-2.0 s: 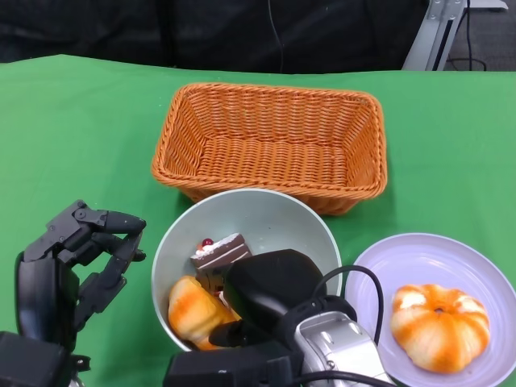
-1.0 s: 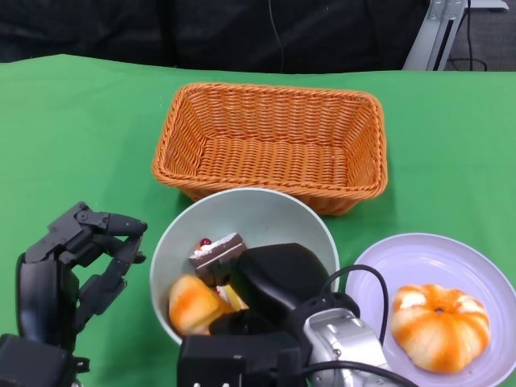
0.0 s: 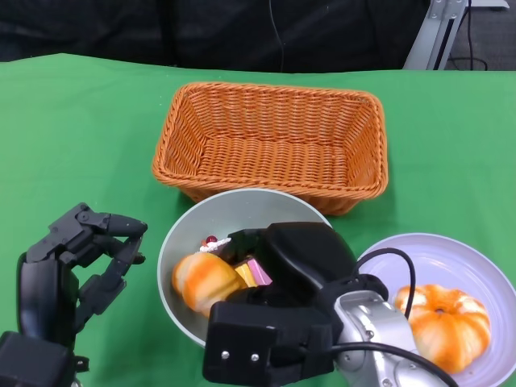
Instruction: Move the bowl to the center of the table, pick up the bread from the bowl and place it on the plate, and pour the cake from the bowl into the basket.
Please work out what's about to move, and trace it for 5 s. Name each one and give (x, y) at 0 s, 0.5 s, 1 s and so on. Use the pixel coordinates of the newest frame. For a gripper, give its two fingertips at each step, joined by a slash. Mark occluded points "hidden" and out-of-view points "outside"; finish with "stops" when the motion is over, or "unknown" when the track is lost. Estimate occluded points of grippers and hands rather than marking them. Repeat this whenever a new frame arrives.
croissant bread: (210, 286) (206, 266) (220, 258) (246, 233) (272, 208) (325, 197) (413, 216) (466, 253) (473, 279) (475, 274) (472, 271)
left gripper: (140, 235)/(146, 227) (139, 234)/(144, 226) (138, 232)/(143, 224) (137, 231)/(142, 223) (135, 230)/(141, 222) (131, 230)/(137, 222) (124, 231)/(130, 223) (119, 231)/(124, 223) (118, 231)/(123, 224) (116, 232)/(122, 224) (121, 234)/(127, 226)
right gripper: (227, 300)/(218, 258) (231, 281)/(218, 242) (252, 270)/(234, 231) (280, 255)/(267, 213) (309, 239)/(300, 194) (364, 234)/(356, 186) (456, 252)/(446, 203) (512, 281)/(494, 237) (514, 298)/(495, 259) (514, 293)/(496, 254) (507, 290)/(490, 254)

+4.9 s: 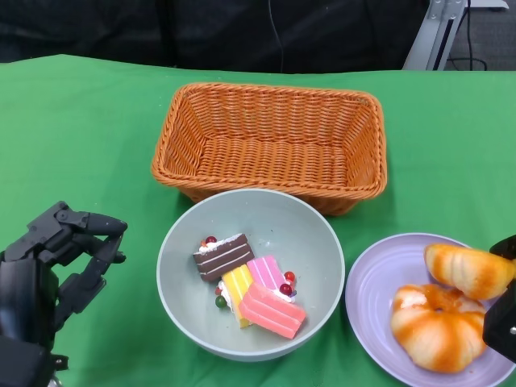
croissant bread: (472, 271) (471, 271) (458, 276) stops
left gripper: (121, 234)/(127, 226) (121, 234)/(127, 226) (121, 234)/(127, 226) (121, 235)/(127, 227) (121, 236)/(127, 228) (131, 262)/(142, 233) (143, 294)/(162, 238) (156, 359)/(198, 288) (166, 378)/(217, 322) (181, 363)/(231, 326) (189, 356)/(238, 327)
right gripper: (508, 289)/(490, 253) (504, 293)/(488, 259) (486, 290)/(470, 243) (469, 279)/(457, 219) (452, 267)/(444, 195) (435, 288)/(421, 250) (418, 317)/(396, 325) (412, 322)/(389, 343) (409, 321)/(387, 343) (400, 325)/(381, 346) (401, 326)/(379, 344)

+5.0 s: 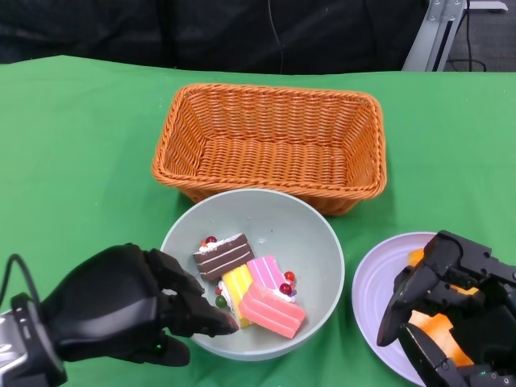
pale green bowl: (251, 275) (251, 275) (252, 273) (251, 274) (244, 281) (230, 280) (232, 251) (259, 196) (283, 133) (296, 75) (316, 42)
chocolate cake slice: (223, 256) (223, 256) (224, 255) (226, 255) (224, 262) (214, 263) (220, 235) (248, 191) (269, 140) (282, 91) (289, 65)
yellow cake slice: (239, 295) (239, 295) (240, 294) (241, 295) (237, 303) (227, 305) (235, 277) (264, 227) (283, 171) hidden hidden
magenta-pink cake slice: (271, 281) (271, 281) (272, 279) (273, 280) (270, 288) (261, 288) (272, 256) (300, 203) (319, 147) hidden hidden
salmon-pink cake slice: (273, 310) (273, 310) (274, 308) (274, 310) (267, 317) (257, 315) (260, 288) (286, 230) (310, 159) (322, 98) (327, 66)
left gripper: (189, 356)/(238, 327) (197, 362)/(242, 339) (207, 363)/(246, 340) (213, 364)/(247, 345) (208, 370)/(234, 352) (195, 374)/(214, 353) (201, 357)/(213, 329) (233, 305)/(234, 263) (264, 233)/(260, 178) (287, 169)/(283, 105) (315, 129)/(309, 59)
right gripper: (401, 326)/(379, 344) (401, 326)/(379, 344) (399, 328)/(378, 345) (398, 330)/(378, 347) (399, 330)/(378, 347) (400, 329)/(380, 347) (398, 327)/(379, 348) (392, 331)/(376, 354) (380, 338)/(371, 364) (375, 340)/(368, 370) (375, 340)/(369, 370)

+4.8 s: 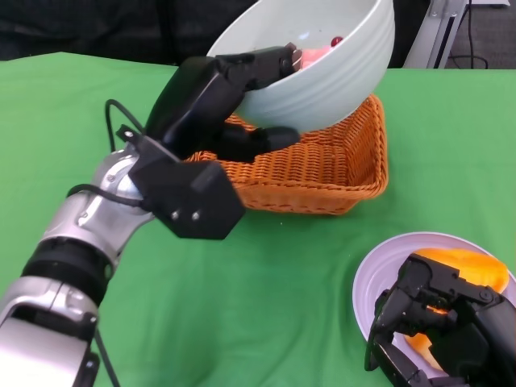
pale green bowl: (302, 44) (337, 39) (354, 31) (342, 19) (324, 8) (296, 8) (287, 10) (284, 10) (288, 10) (329, 0) (343, 0)
chocolate cake slice: (289, 65) hidden hidden hidden hidden hidden hidden (214, 166) (214, 166) hidden (214, 166)
yellow cake slice: hidden hidden hidden hidden hidden hidden (274, 131) (272, 156) stops
magenta-pink cake slice: hidden hidden hidden hidden hidden hidden (292, 120) (264, 139) stops
salmon-pink cake slice: (327, 66) hidden hidden hidden (327, 166) stops
left gripper: (299, 136)/(297, 69) (340, 118)/(328, 46) (359, 93)/(332, 26) (345, 58)/(296, 11) (326, 25)/(261, 0) (296, 8)/(236, 0) (279, 0)/(223, 0) (272, 0)/(215, 0) (277, 0)/(220, 0) (331, 3)/(266, 0) (342, 49)/(282, 0)

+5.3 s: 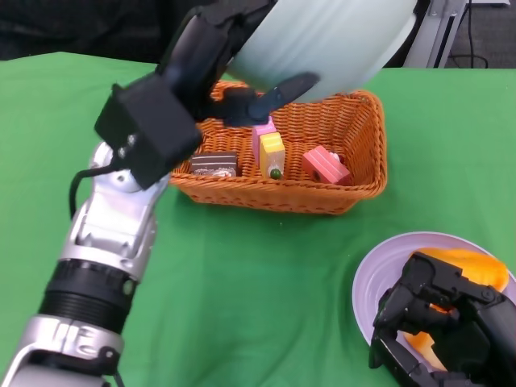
pale green bowl: (327, 4) (277, 20) (228, 85) (215, 177) (203, 269) (205, 311) (216, 311) (223, 299) (226, 289) stops
left gripper: (318, 77)/(281, 0) (263, 127)/(262, 62) (199, 199)/(210, 176) (172, 277)/(186, 264) (144, 356)/(161, 352) (144, 385)/(162, 385) (157, 385)/(176, 384) (172, 382)/(189, 374) (183, 373)/(204, 362) (175, 378)/(223, 333) (163, 385)/(228, 279)
right gripper: (377, 335)/(373, 368) (375, 329)/(373, 358) (373, 322)/(371, 351) (375, 321)/(372, 350) (376, 320)/(372, 350) (376, 322)/(372, 351) (374, 322)/(371, 352) (373, 323)/(370, 353) (371, 324)/(368, 354) stops

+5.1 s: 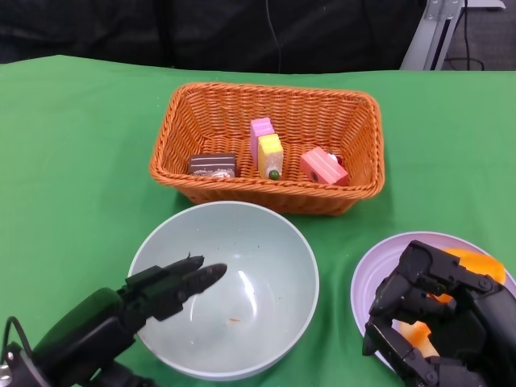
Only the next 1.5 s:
left gripper: (163, 385)/(227, 268) (225, 329)/(241, 301) (230, 319)/(241, 321) (234, 331)/(249, 338)
right gripper: (368, 324)/(365, 355) (361, 321)/(357, 349) (330, 330)/(329, 343) (307, 339)/(310, 327)

